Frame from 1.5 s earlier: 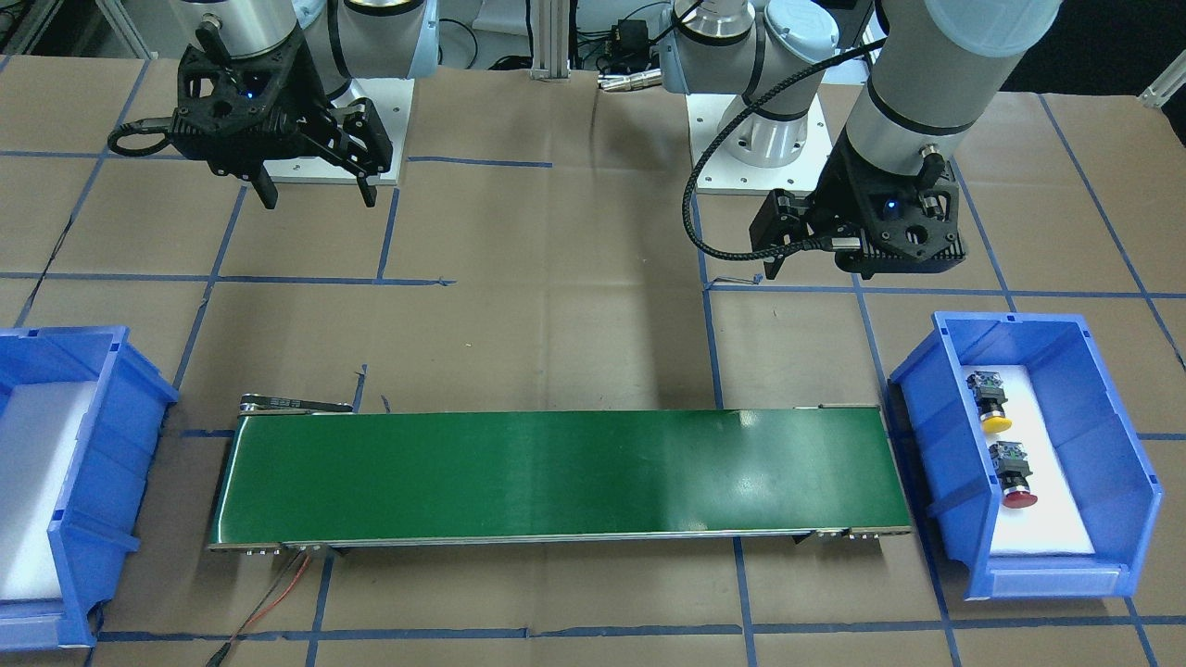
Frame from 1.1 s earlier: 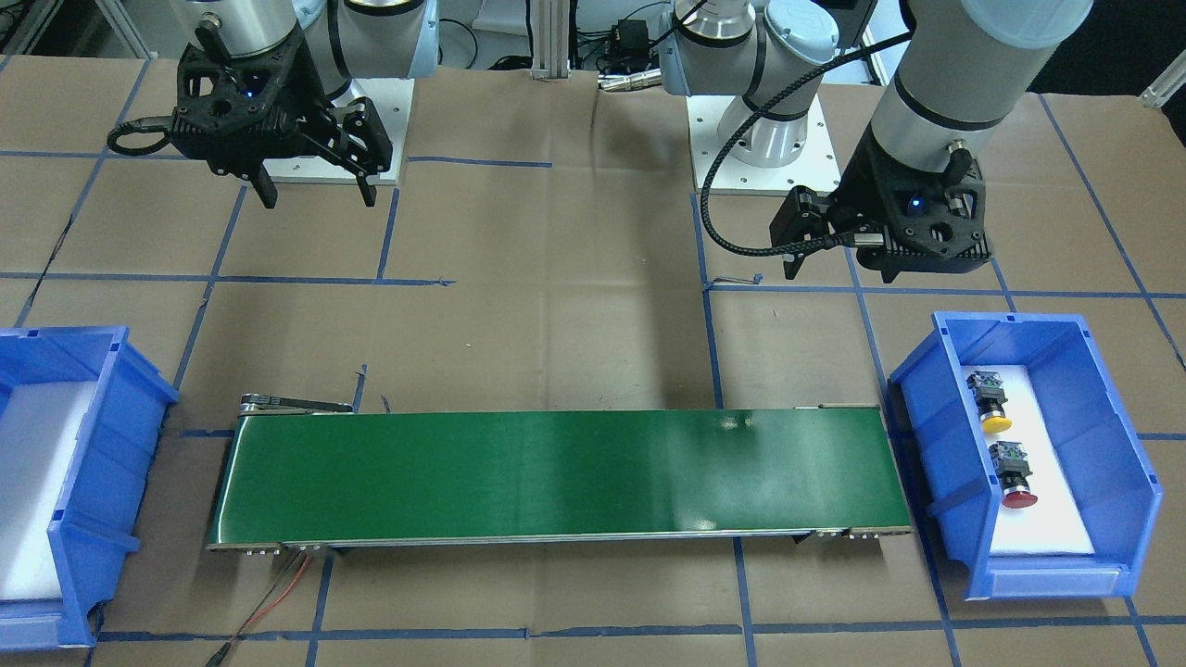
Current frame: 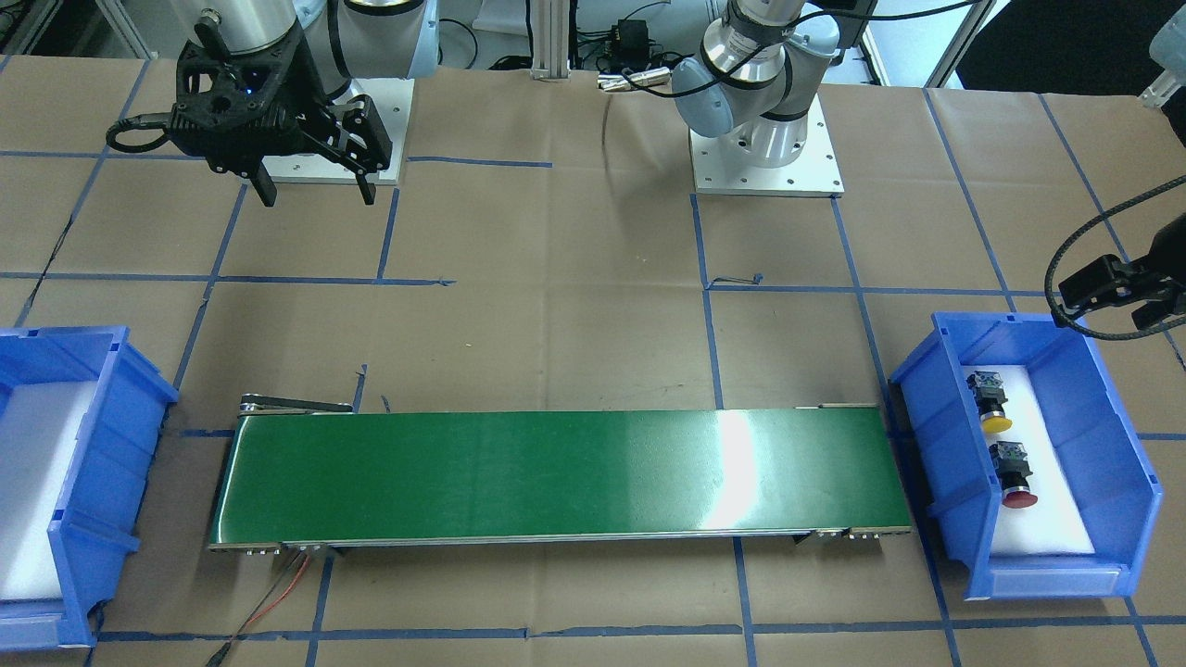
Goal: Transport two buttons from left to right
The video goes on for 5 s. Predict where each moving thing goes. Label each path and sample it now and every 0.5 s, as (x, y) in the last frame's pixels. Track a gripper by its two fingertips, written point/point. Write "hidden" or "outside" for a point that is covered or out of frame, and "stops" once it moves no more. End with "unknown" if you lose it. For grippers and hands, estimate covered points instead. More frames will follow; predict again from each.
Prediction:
yellow push button: (990, 402) (990, 402) (990, 402) (990, 402) (990, 402) (990, 402) (991, 401) (1009, 396) (1021, 390) (998, 388) (974, 386)
robot's left gripper: (1131, 321)/(1056, 319) (1105, 343)/(1035, 342) (1047, 358)/(983, 357) (1020, 371)/(959, 370) (1016, 375)/(957, 376) (1013, 386)/(955, 386) (1006, 393)/(961, 393) (1002, 395)/(976, 396) (1054, 372)/(1025, 372) (1087, 344)/(1056, 344) (993, 372)/(960, 374)

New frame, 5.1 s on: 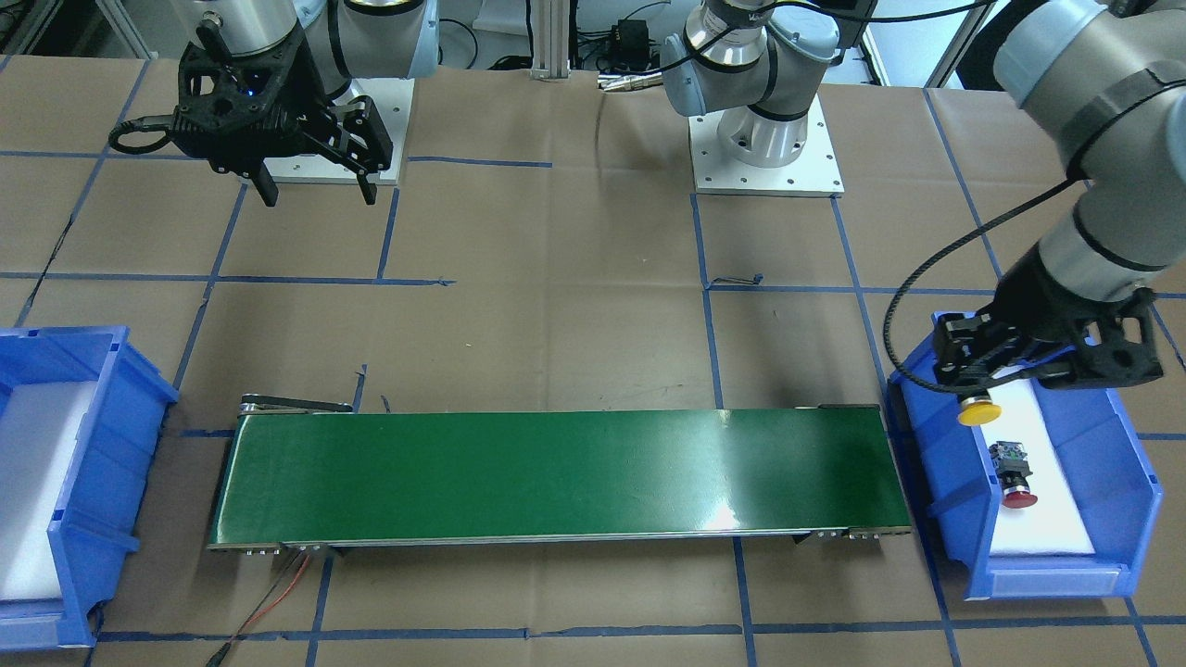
yellow push button: (971, 385) (871, 425) (802, 455) (800, 465) (786, 468) (765, 467) (746, 467) (728, 467) (710, 467) (691, 468) (671, 468)
robot's left gripper: (972, 375)/(938, 376) (835, 415)/(802, 416) (807, 445)/(776, 446) (804, 456)/(774, 457) (802, 449)/(763, 452) (841, 445)/(768, 451) (883, 397)/(800, 402) (952, 382)/(866, 386) (1077, 383)/(995, 383) (1134, 389)/(1056, 385) (1128, 428)/(1053, 426)

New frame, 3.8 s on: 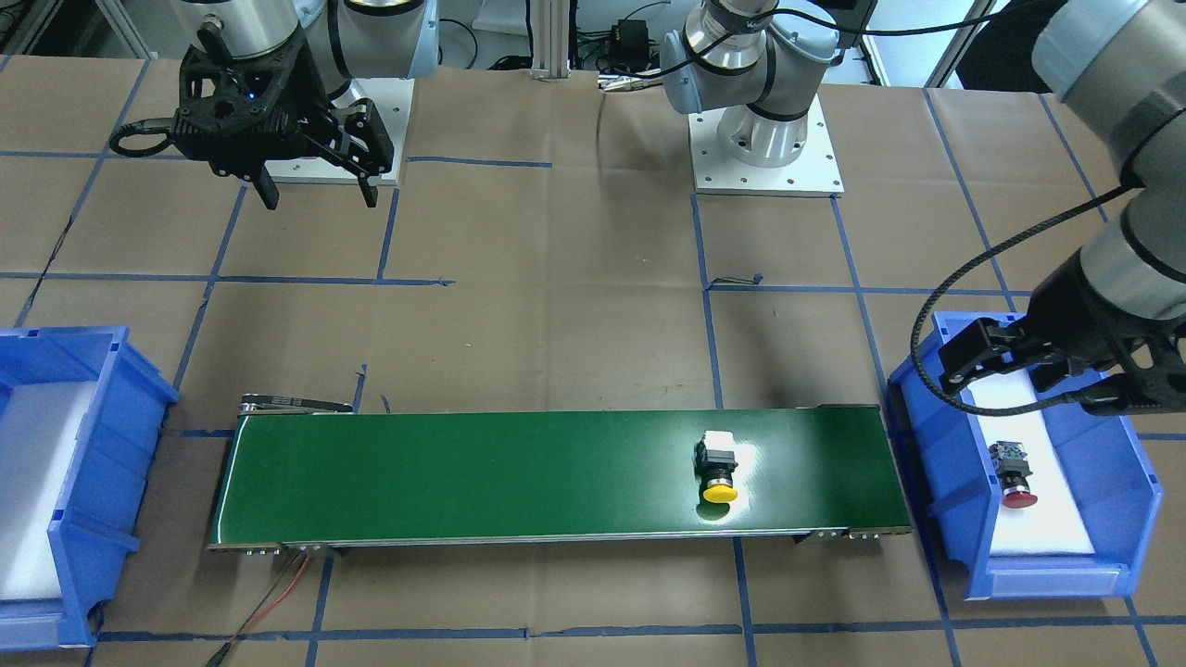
yellow push button: (717, 467) (698, 468) (679, 468) (660, 469) (643, 469) (625, 469) (607, 470) (590, 471) (572, 471) (555, 471) (537, 471)
red push button: (1012, 474) (1012, 474) (1012, 474) (1012, 474) (1012, 474) (1012, 474) (1012, 474) (1026, 457) (1055, 424) (1083, 391) (1054, 380)
robot's left gripper: (1033, 384)/(949, 387) (1128, 384)/(1048, 380) (1132, 407)/(1056, 404) (1110, 458)/(1038, 455) (1076, 476)/(1009, 473) (1044, 479)/(980, 477) (1036, 480)/(979, 477) (1032, 484)/(1004, 483) (1077, 466)/(1046, 465) (1123, 390)/(1090, 388) (1064, 393)/(1029, 393)
robot's right gripper: (372, 203)/(282, 204) (371, 203)/(280, 205) (371, 203)/(280, 204) (371, 203)/(281, 204) (371, 203)/(281, 204) (371, 202)/(281, 203) (372, 204)/(283, 205) (378, 216)/(291, 218) (378, 228)/(291, 230) stops

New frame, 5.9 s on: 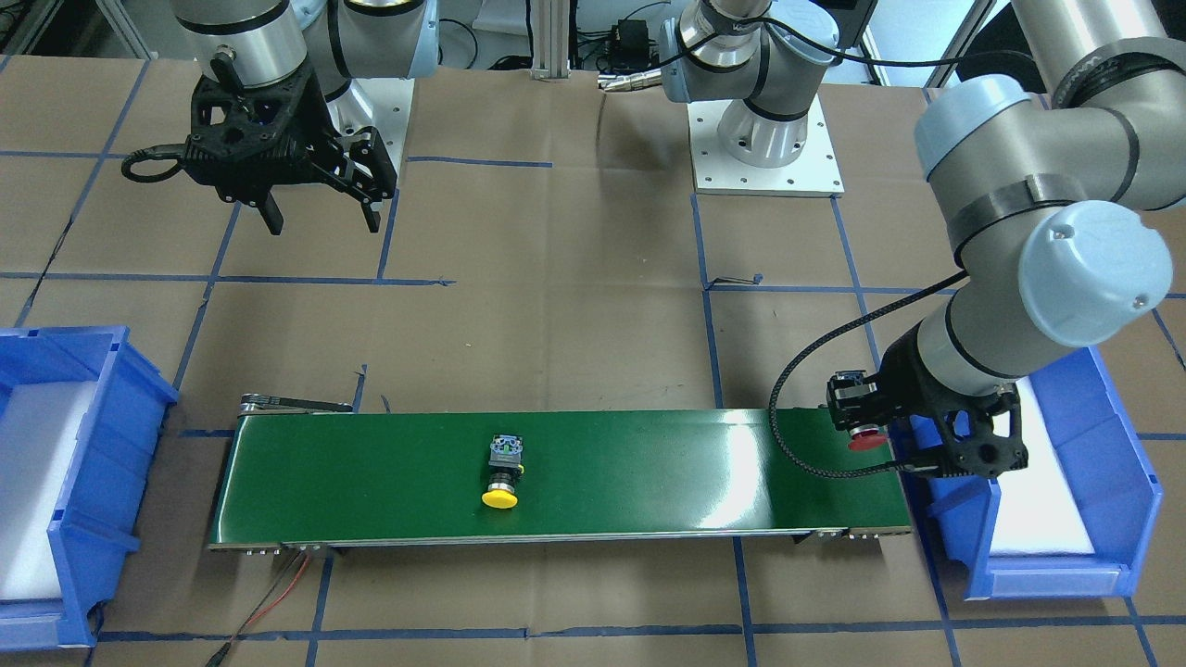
yellow push button: (502, 472) (484, 472) (467, 472) (450, 472) (433, 472) (415, 473) (397, 474) (379, 475) (357, 476) (327, 476) hidden
red push button: (860, 411) (848, 436) (834, 444) (818, 449) (802, 452) (786, 452) (770, 453) (753, 454) (736, 454) (719, 454) (701, 454)
robot's left gripper: (874, 417)/(841, 420) (862, 443)/(831, 445) (847, 456)/(817, 458) (846, 457)/(805, 460) (893, 440)/(820, 446) (898, 333)/(820, 339) (856, 253)/(776, 258) stops
robot's right gripper: (374, 229)/(286, 230) (377, 237)/(289, 238) (377, 243)/(291, 244) (379, 266)/(294, 267) (383, 356)/(297, 358) (388, 421)/(304, 423) (399, 464)/(320, 466) (405, 468)/(328, 469) (403, 470)/(335, 470) (370, 473)/(337, 473) (243, 447)/(203, 445)

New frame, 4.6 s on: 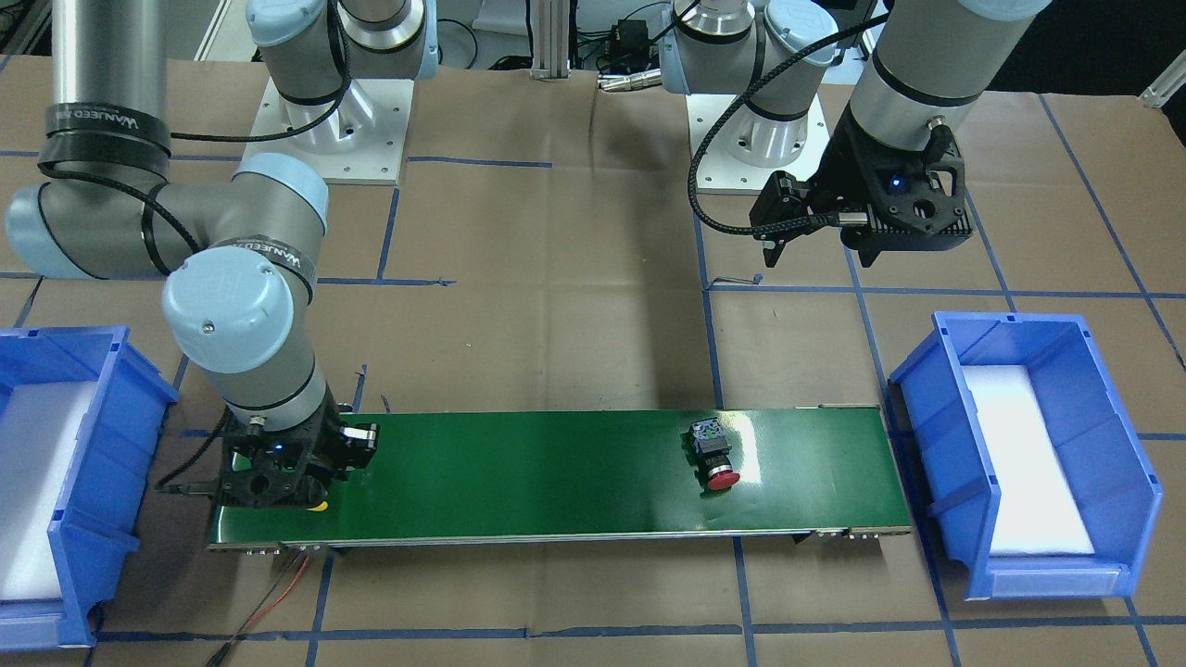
yellow push button: (319, 476) hidden hidden hidden (36, 444) (53, 440) stops
red push button: (713, 454) (696, 454) (678, 454) (661, 455) (644, 456) (627, 456) (609, 456) (591, 457) (573, 458) (555, 458) (536, 458)
robot's right gripper: (348, 469)/(314, 469) (178, 435)/(134, 435) outside (11, 434)/outside (65, 437)/(31, 448) (81, 430)/(49, 441) (91, 425)/(35, 444) (36, 414)/outside outside (117, 317)/(11, 325) (276, 285)/(174, 285)

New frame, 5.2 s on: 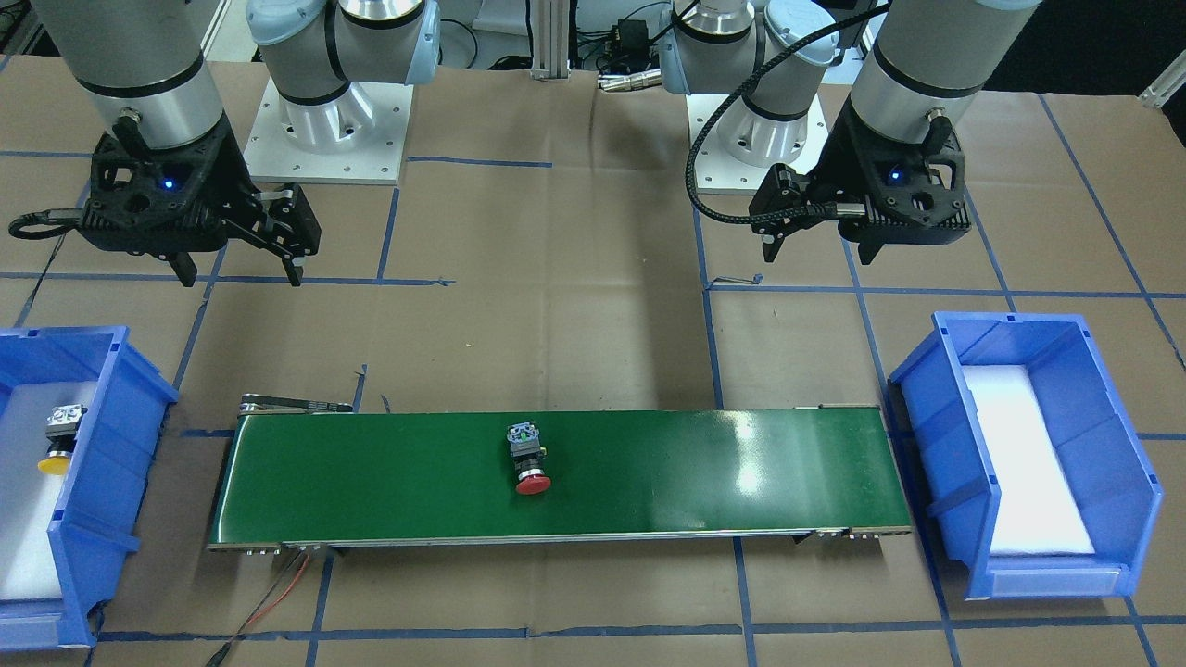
red push button: (528, 458) (508, 458) (489, 458) (469, 459) (449, 459) (430, 459) (410, 460) (390, 461) (358, 463) (325, 466) (306, 467)
robot's right gripper: (296, 280)/(199, 280) (299, 283)/(205, 282) (295, 290)/(200, 287) (299, 296)/(205, 294) (307, 308)/(217, 306) (324, 352)/(239, 346) (370, 387)/(289, 382) (409, 418)/(332, 418) (412, 437)/(339, 437) (377, 443)/(331, 443) (289, 442)/(252, 441)

